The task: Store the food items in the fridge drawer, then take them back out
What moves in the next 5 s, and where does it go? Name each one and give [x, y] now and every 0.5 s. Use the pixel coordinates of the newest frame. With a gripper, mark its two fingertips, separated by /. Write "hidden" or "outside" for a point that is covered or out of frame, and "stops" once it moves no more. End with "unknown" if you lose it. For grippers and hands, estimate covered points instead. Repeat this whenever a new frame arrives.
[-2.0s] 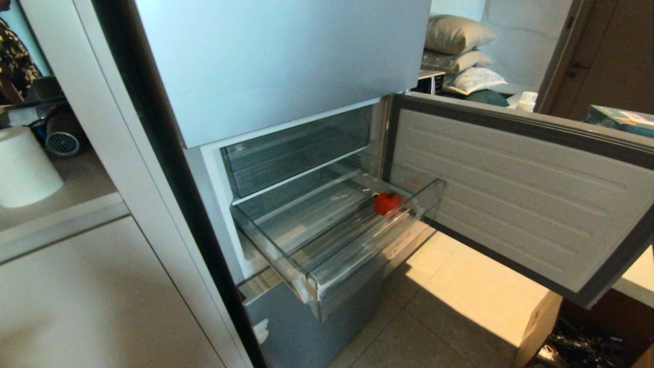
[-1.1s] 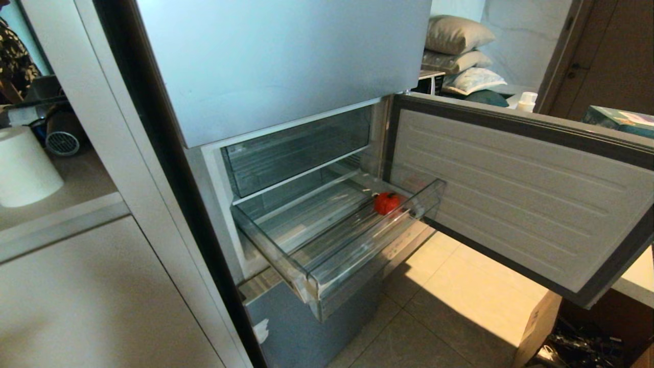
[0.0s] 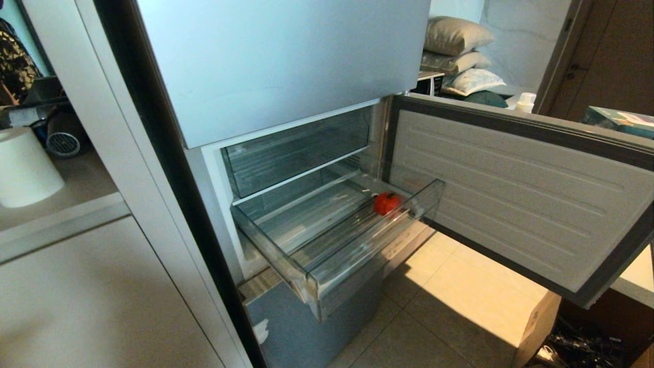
red bell pepper: [387, 203] [387, 203] [387, 203] [394, 205] [415, 208] [456, 216] [479, 222] [480, 223] [483, 233] [487, 247] [491, 260]
clear plastic fridge drawer: [335, 229] [335, 229] [335, 229] [342, 230] [364, 232] [405, 237] [428, 240] [429, 242] [431, 253] [433, 270] [435, 286]

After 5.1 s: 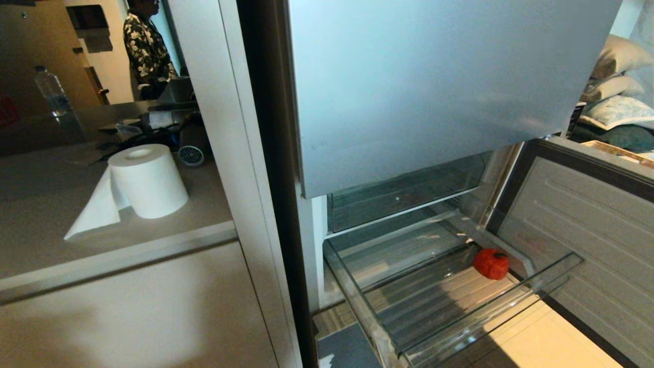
robot's right gripper: outside outside outside [570, 283]/[572, 283] [530, 252]/[531, 252] [508, 251]/[525, 250] [484, 250]/[517, 250] [472, 254]/[510, 254] [467, 263]/[508, 263] [471, 265]/[499, 266] [473, 257]/[500, 258]

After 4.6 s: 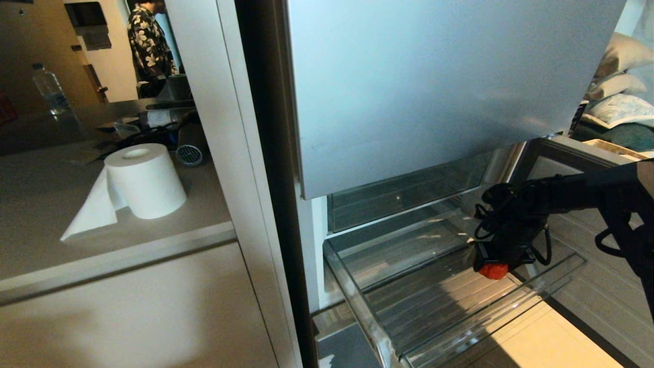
red bell pepper: [493, 263] [495, 249] [499, 236] [536, 219] [607, 216] hidden hidden [652, 364] hidden hidden hidden
clear plastic fridge drawer: [435, 290] [435, 290] [435, 290] [435, 290] [435, 290] [435, 290] [435, 290] [435, 290] [435, 290] [435, 290] [412, 285]
robot's right gripper: [471, 265]/[498, 266] [473, 253]/[500, 253] [476, 238]/[504, 239] [502, 219]/[536, 220] [588, 228]/[631, 228] outside outside outside outside outside outside

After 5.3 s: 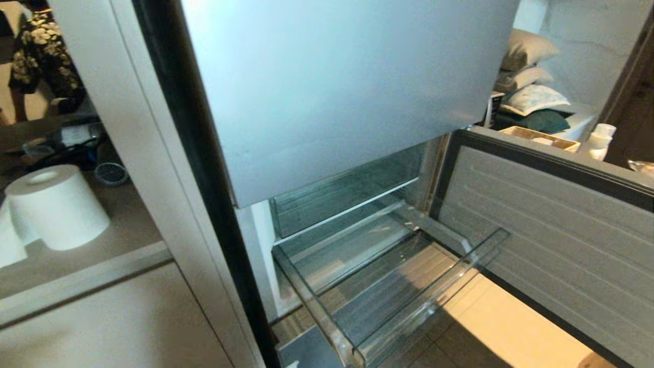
clear plastic fridge drawer: [381, 278] [351, 275] [329, 273] stops

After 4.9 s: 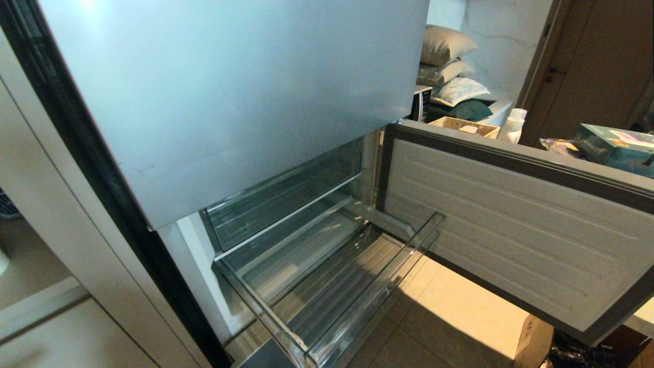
robot's right gripper: outside outside outside outside outside outside outside outside outside [605, 224]/[606, 224] [511, 272]/[512, 273]

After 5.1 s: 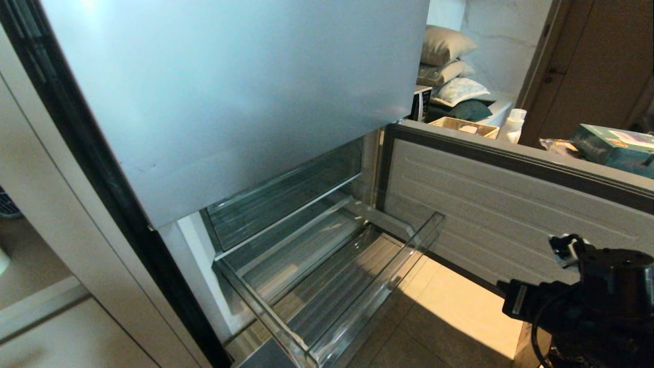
clear plastic fridge drawer: [329, 273] [329, 273] [324, 269] [303, 252] [289, 241] stops
robot's right gripper: [495, 280]/[496, 280] [460, 283]/[460, 284] [428, 258]/[428, 258] [387, 226]/[388, 226] [378, 229]/[379, 229] [367, 230]/[368, 230] [407, 207]/[407, 208] [576, 288]/[577, 288] outside outside outside

